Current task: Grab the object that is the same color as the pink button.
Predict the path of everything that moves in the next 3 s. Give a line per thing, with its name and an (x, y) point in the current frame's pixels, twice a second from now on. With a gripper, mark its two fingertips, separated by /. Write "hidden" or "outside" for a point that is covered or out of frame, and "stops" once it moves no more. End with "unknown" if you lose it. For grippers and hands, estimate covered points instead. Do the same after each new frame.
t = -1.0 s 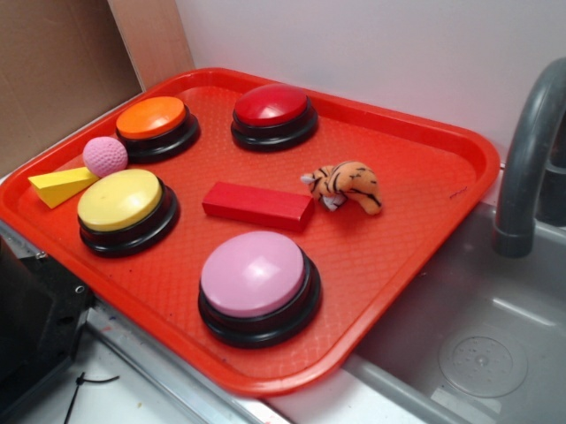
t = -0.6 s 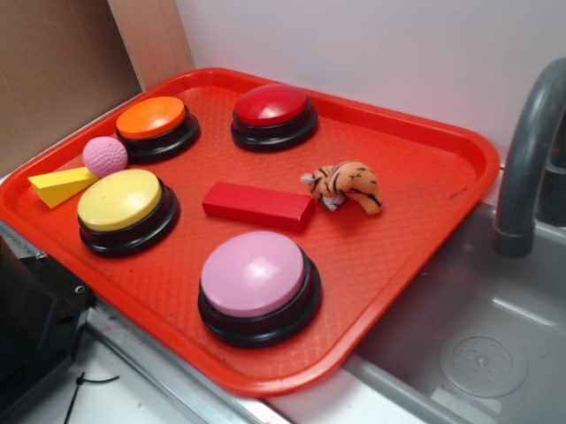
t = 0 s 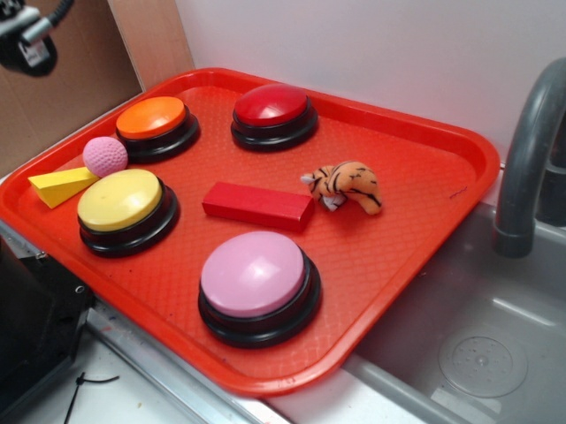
pink golf ball: (105, 156) (105, 156) (105, 156) (105, 156) (106, 157) (103, 156) (91, 121)
robot's right gripper: (0, 54)/(46, 67) (18, 89)/(69, 108) (48, 116)/(99, 128) (70, 141)/(119, 153) (85, 156)/(131, 168) (91, 160)/(123, 169) (82, 126)/(110, 134)

